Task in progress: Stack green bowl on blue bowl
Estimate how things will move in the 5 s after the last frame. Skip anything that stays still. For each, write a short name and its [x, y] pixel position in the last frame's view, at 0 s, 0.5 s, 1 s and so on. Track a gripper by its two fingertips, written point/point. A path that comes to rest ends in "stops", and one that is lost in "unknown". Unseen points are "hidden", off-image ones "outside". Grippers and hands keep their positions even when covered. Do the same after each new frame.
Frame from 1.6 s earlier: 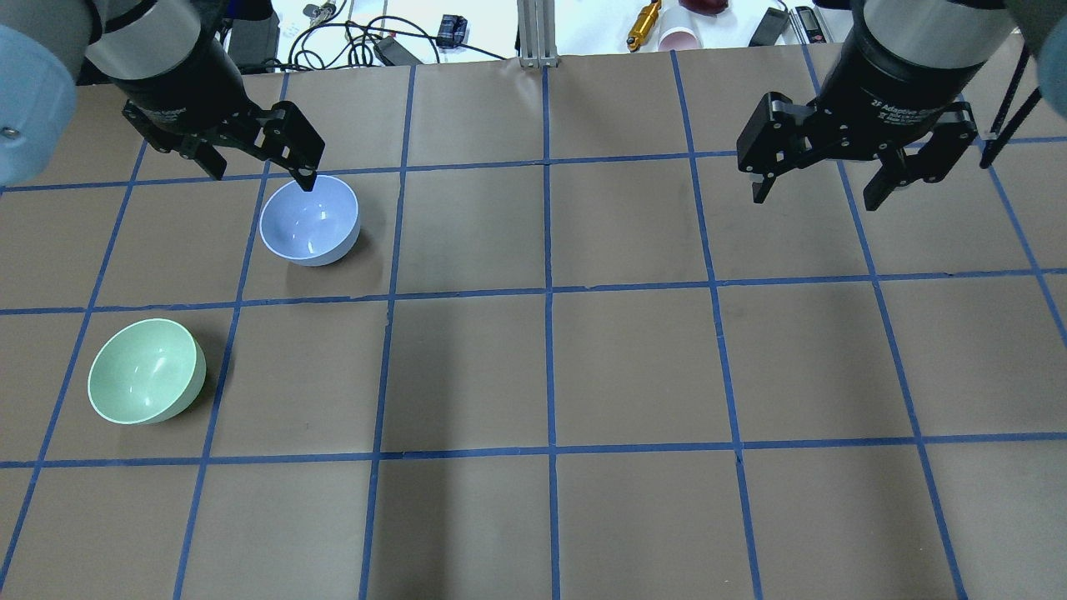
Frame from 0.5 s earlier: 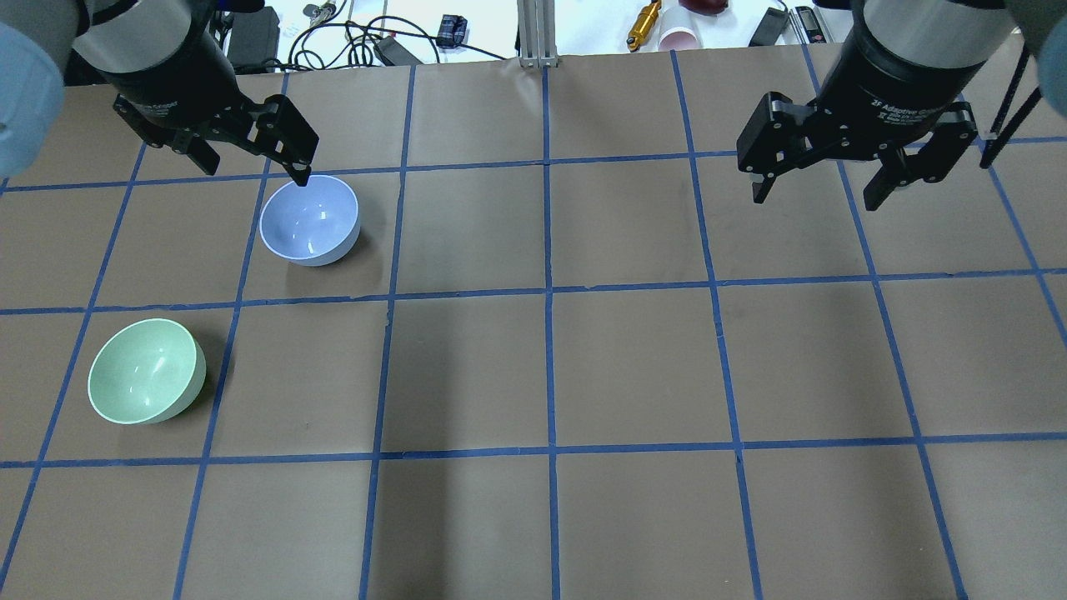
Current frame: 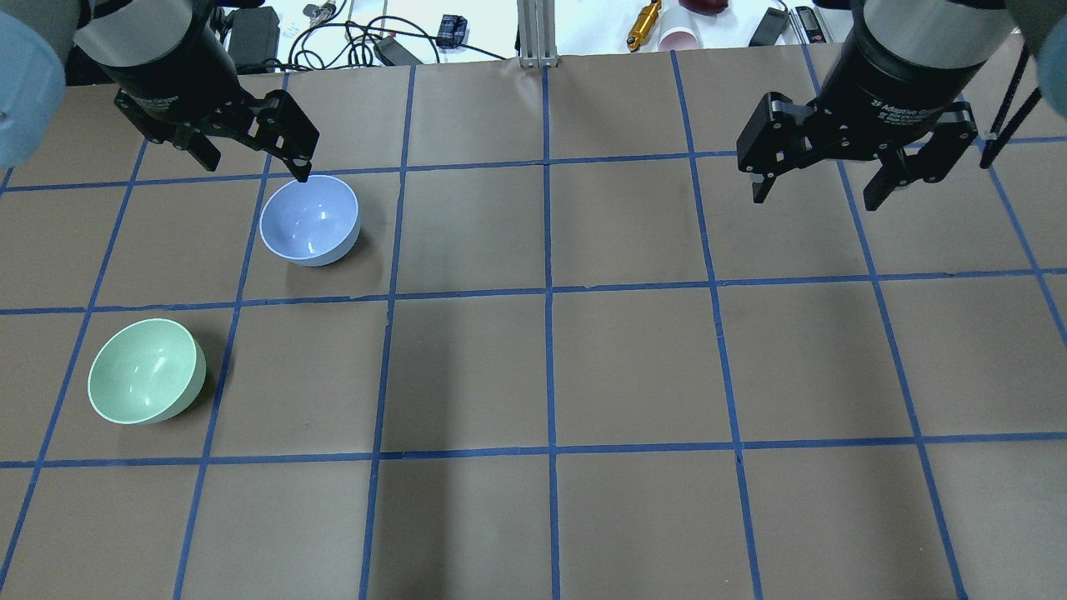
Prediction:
robot's left gripper: [220, 164]/[303, 174] [218, 163]/[302, 172] [182, 177]/[264, 177] [127, 215]/[201, 207] [90, 263]/[154, 257] [67, 305]/[124, 304] [59, 323]/[112, 324] [66, 337]/[117, 340] [78, 369]/[127, 369] [90, 384]/[139, 381] [92, 394]/[142, 388]

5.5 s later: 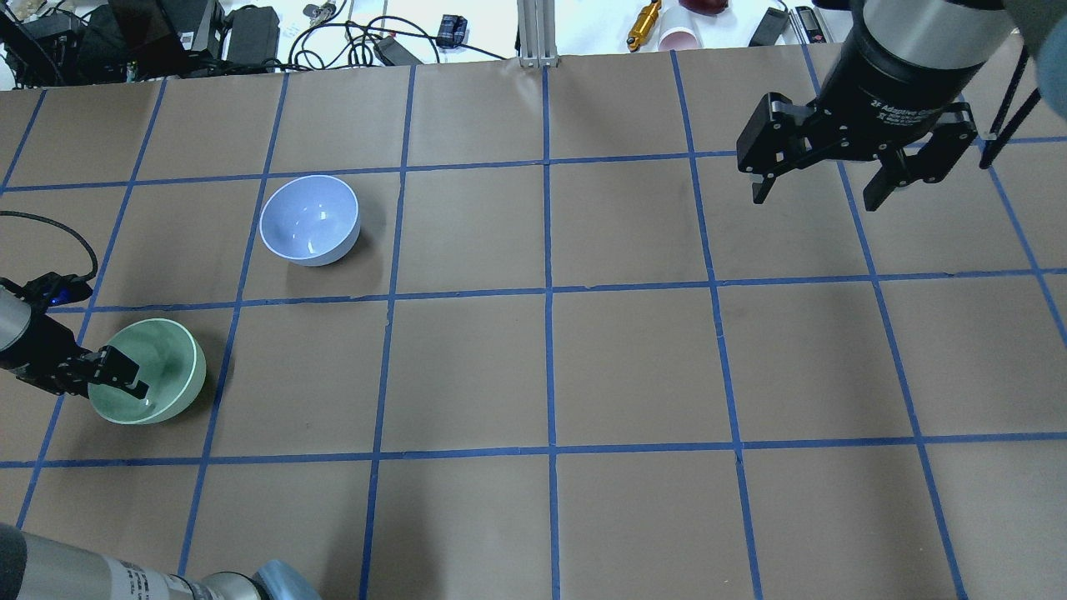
green bowl: [147, 372] [149, 373] [150, 378] [151, 372] [149, 350] [136, 287] [162, 238] [218, 205] [258, 182] [273, 175] [277, 173]
robot's left gripper: [104, 398]/[146, 391] [126, 398]/[140, 396] [131, 396]/[138, 395] [130, 393]/[136, 392] [130, 371]/[135, 370] [112, 305]/[118, 304] [136, 256]/[142, 255] [199, 230]/[204, 228] [234, 205]/[239, 204] [247, 201]/[252, 199] [250, 201]/[256, 199]

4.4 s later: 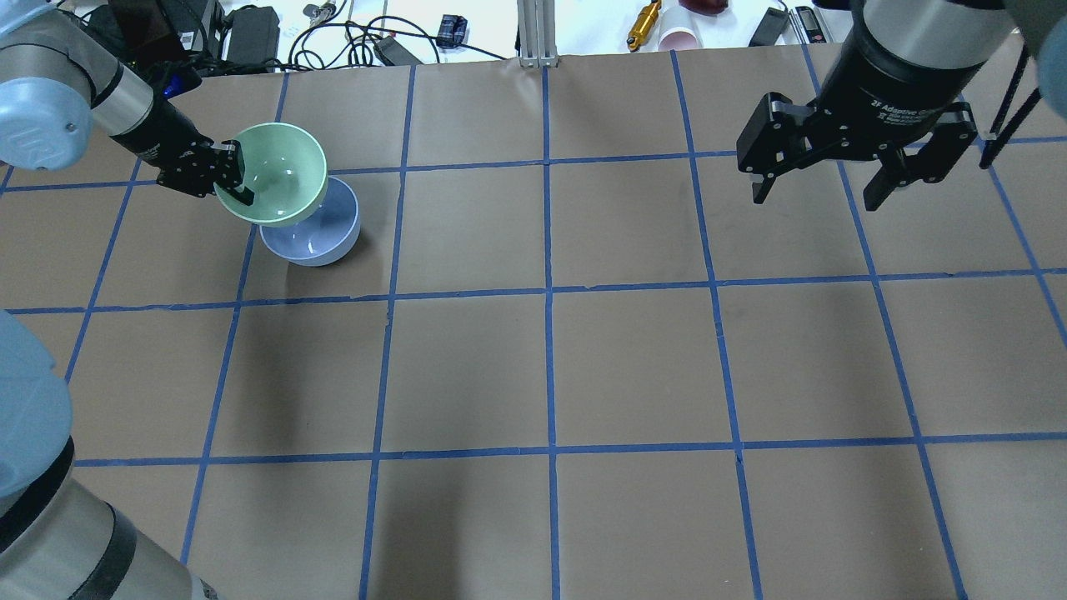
green bowl: [272, 175] [276, 174] [280, 172] [297, 198] [306, 213] stops
robot's left gripper: [244, 201]/[250, 199] [249, 201]/[255, 199] [254, 199]/[260, 197] [255, 204]/[265, 201] [232, 206]/[274, 191] [241, 177]/[293, 170] [248, 151]/[316, 154] [227, 146]/[305, 153] [232, 153]/[313, 162] stops

